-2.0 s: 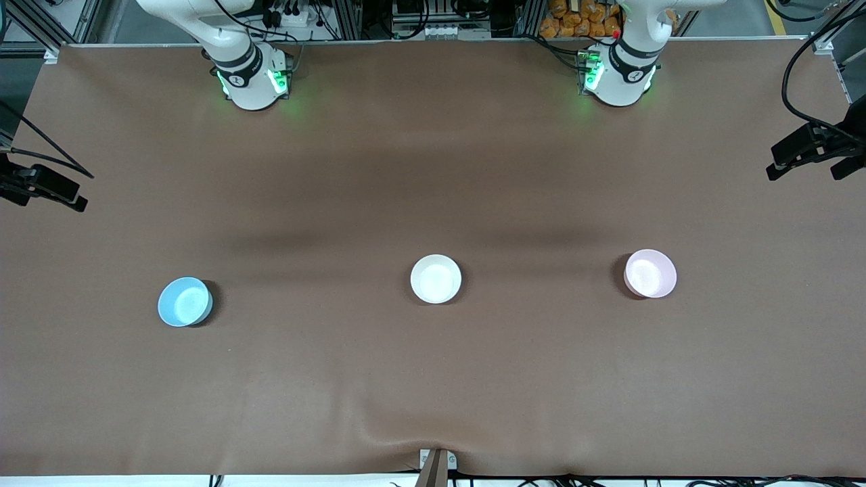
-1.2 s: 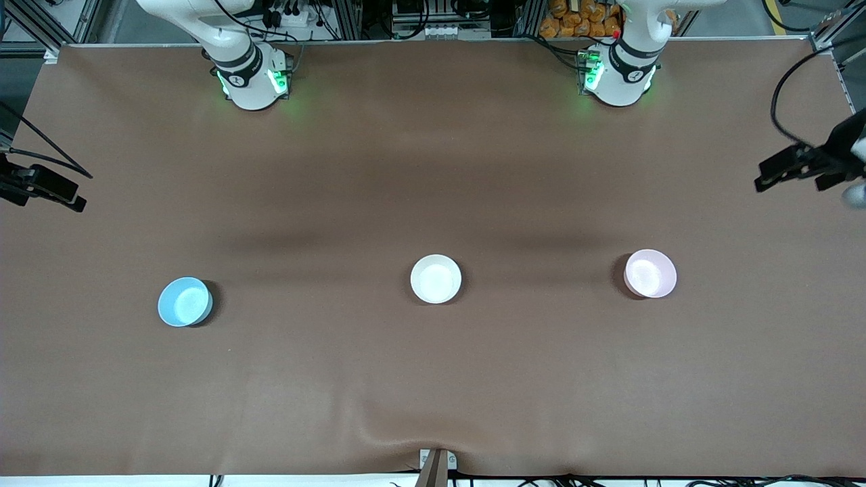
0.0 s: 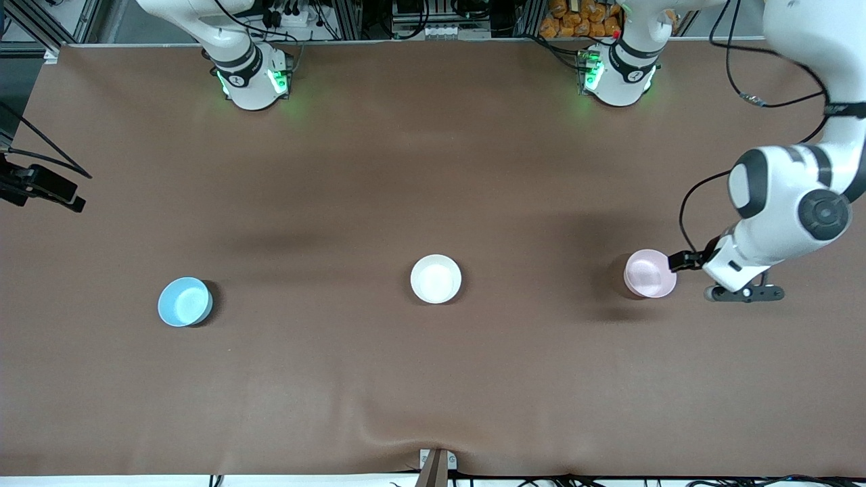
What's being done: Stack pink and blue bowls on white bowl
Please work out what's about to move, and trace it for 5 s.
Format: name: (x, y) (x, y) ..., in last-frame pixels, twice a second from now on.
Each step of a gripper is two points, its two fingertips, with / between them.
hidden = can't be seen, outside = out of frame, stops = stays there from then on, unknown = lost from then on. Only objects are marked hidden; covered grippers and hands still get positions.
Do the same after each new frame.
pink bowl: (651, 273) (651, 273) (651, 273) (650, 273) (634, 279) (572, 286) (495, 282) (440, 273) (430, 276) stops
robot's left gripper: (675, 270)/(715, 269) (655, 278)/(691, 277) (654, 275)/(681, 275) (668, 276)/(679, 276) (656, 282)/(657, 282) (619, 294)/(620, 294) (517, 278)/(518, 278) (462, 269)/(463, 268) (452, 273)/(453, 273) stops
robot's right gripper: (27, 201)/(80, 207) (27, 201)/(80, 207) (27, 201)/(80, 207) (27, 201)/(80, 207) (27, 201)/(80, 207) (27, 201)/(80, 207) (26, 201)/(79, 207) (26, 201)/(79, 207) (26, 201)/(79, 207) (28, 204)/(81, 209) (80, 266)/(129, 270)

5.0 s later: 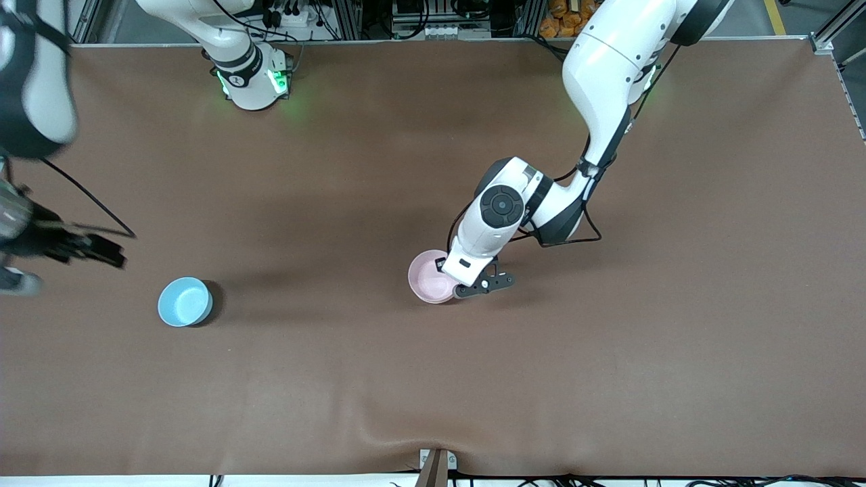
blue bowl: (185, 302) (185, 302) (185, 302) (186, 300) (187, 298) (225, 294) (276, 289) (327, 284) (386, 267) (416, 266) (423, 270)
robot's left gripper: (455, 271)/(456, 271) (454, 271)/(456, 270) (453, 272)/(458, 271) (440, 278)/(470, 271) (467, 291)/(504, 280) (528, 303)/(568, 291) (617, 292)/(662, 281) (704, 250)/(758, 243) (747, 185)/(807, 179) (769, 178)/(830, 172) (784, 182)/(845, 177)
robot's right gripper: (74, 261)/(123, 265) (117, 290)/(159, 295) (136, 299)/(173, 303) (150, 291)/(183, 296) (164, 294)/(173, 295) (165, 301)/(167, 301) (194, 302)/(195, 302) (293, 288)/(294, 288) (366, 264)/(367, 264) (394, 267)/(396, 267) (402, 269)/(404, 269)

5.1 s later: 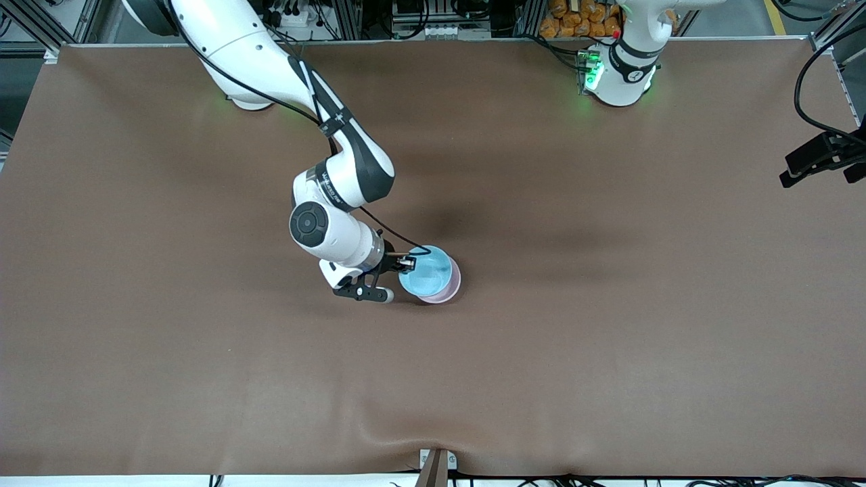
robot's left gripper: (785, 183)/(845, 178) (782, 183)/(841, 178) (775, 184)/(834, 179) (771, 183)/(830, 179) (759, 183)/(818, 180) stops
robot's right gripper: (404, 270)/(405, 270) (404, 270)/(406, 270) (411, 268)/(412, 268) (409, 268)/(418, 269) (390, 272)/(423, 277) (309, 285)/(345, 291) (181, 267)/(218, 270) (102, 234)/(145, 235) (57, 198)/(106, 197) (47, 185)/(98, 186) (29, 181)/(83, 182)

